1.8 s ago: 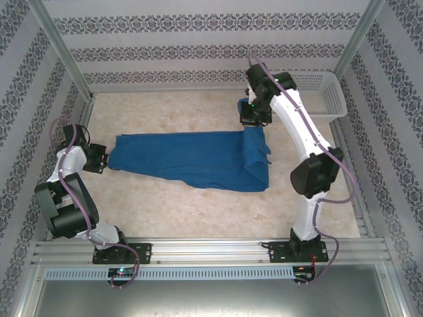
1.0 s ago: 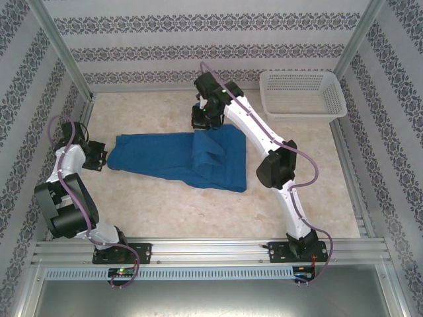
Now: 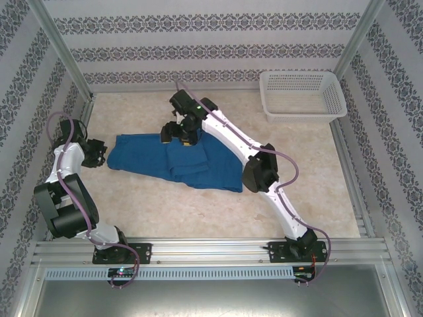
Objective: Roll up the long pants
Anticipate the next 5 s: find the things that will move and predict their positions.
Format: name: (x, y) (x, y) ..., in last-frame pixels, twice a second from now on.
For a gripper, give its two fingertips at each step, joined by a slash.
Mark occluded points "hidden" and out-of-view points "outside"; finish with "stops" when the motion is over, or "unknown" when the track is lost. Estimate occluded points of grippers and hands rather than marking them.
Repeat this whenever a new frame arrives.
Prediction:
robot's left gripper: (104, 158)/(105, 153) (101, 153)/(101, 153) (99, 154)/(99, 154) (99, 154)/(99, 154) (100, 154)/(100, 154) (100, 154)/(100, 154) (106, 156)/(112, 139) (141, 129)/(151, 113) (156, 133)/(171, 117) (153, 152)/(170, 137) (150, 167)/(162, 149)
robot's right gripper: (167, 141)/(183, 143) (228, 135)/(228, 135) (209, 152)/(209, 152) (182, 156)/(183, 156) (151, 154)/(151, 154) (150, 158)/(154, 158) (175, 134)/(192, 133) (191, 152)/(208, 151) (205, 141)/(222, 142) (207, 148)/(224, 149) (207, 152)/(223, 153)

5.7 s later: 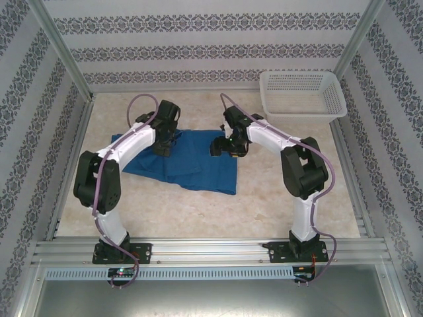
blue long pants: (177, 158) (177, 158) (177, 158) (177, 158) (177, 158) (173, 157) (165, 157) (165, 157) (165, 157) (169, 157) (175, 157)
robot's left gripper: (166, 150)/(170, 130) (166, 135)/(166, 135) (141, 141)/(141, 140) (123, 143)/(126, 119) (126, 127)/(126, 127) (118, 119)/(118, 119) (124, 123)/(124, 123) (132, 124)/(132, 124) (147, 129)/(147, 129) stops
robot's right gripper: (214, 155)/(231, 156) (219, 157)/(235, 158) (220, 159)/(236, 160) (220, 159)/(236, 161) (211, 165)/(212, 165) (198, 166)/(199, 166) (179, 164)/(179, 164) (160, 149)/(160, 149) (219, 159)/(220, 159) (248, 158)/(249, 157) (232, 146)/(232, 146)

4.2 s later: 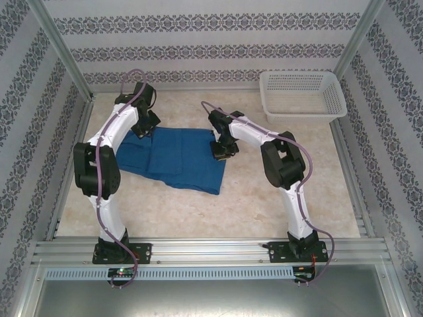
blue long pants: (166, 157) (171, 157) (176, 157) (182, 157) (201, 160) (213, 161) stops
robot's left gripper: (149, 131)/(149, 131) (149, 127)/(149, 127) (144, 129)/(144, 129) (140, 129)/(140, 129) (135, 135)/(135, 135) (136, 137)/(136, 137) (139, 148)/(155, 133) (137, 145)/(152, 131) stops
robot's right gripper: (221, 159)/(221, 159) (272, 154)/(272, 154) (215, 154)/(216, 154) (218, 161)/(219, 161) (246, 163)/(246, 163) (251, 155)/(266, 154) (181, 142)/(195, 143) (181, 144)/(195, 146) (189, 141)/(203, 143) (188, 143)/(201, 144) (184, 150)/(196, 151)

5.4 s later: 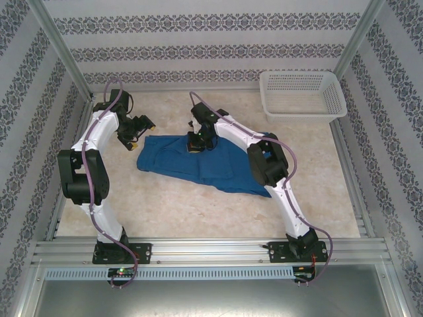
robot's right gripper: (191, 151)/(191, 151) (172, 129)/(181, 132) (188, 148)/(200, 150) (180, 147)/(188, 148) (170, 134)/(180, 137) (199, 130)/(210, 133) (225, 156)/(238, 158) (217, 165)/(229, 166) (219, 165)/(220, 165) (180, 145)/(180, 145) (163, 164)/(175, 164)

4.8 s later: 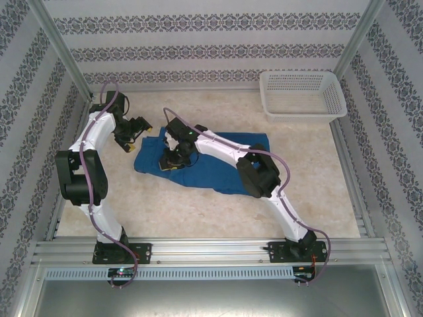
blue long pants: (209, 160) (208, 161) (208, 161) (209, 161) (209, 160) (201, 163) (193, 165) (188, 166) stops
robot's left gripper: (135, 146)/(149, 132) (141, 140)/(141, 140) (149, 154)/(149, 154) (164, 170)/(164, 170) (178, 164)/(179, 164) (179, 146)/(179, 146) (184, 133)/(184, 133) (157, 122)/(171, 112) (158, 144)/(176, 132) stops
robot's right gripper: (164, 168)/(169, 168) (198, 143)/(198, 143) (222, 157)/(237, 157) (248, 152)/(249, 152) (235, 148)/(236, 148) (224, 166)/(225, 165) (193, 187)/(193, 187) (188, 191)/(201, 182) (195, 215)/(203, 199) (192, 231)/(199, 214) (192, 229)/(197, 211)

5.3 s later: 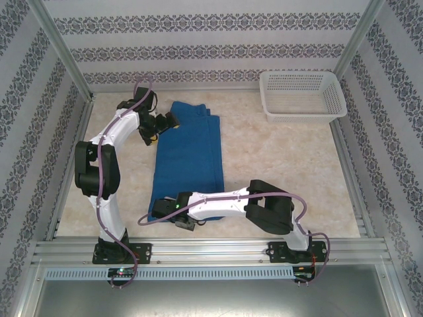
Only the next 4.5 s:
blue long pants: (188, 166) (189, 164) (189, 165) (188, 167) (187, 166) (185, 161) (183, 166) (181, 173) stops
robot's left gripper: (158, 140)/(176, 128) (157, 140)/(175, 128) (166, 134)/(166, 134) (168, 134)/(168, 134) (166, 134)/(166, 134) stops
robot's right gripper: (190, 218)/(196, 201) (193, 208)/(193, 206) (193, 210)/(194, 209) (187, 214)/(188, 213) (184, 205)/(185, 204) (184, 196)/(185, 195) (182, 188)/(190, 182) (182, 204)/(189, 193) (180, 228)/(186, 213) (176, 235)/(180, 219)

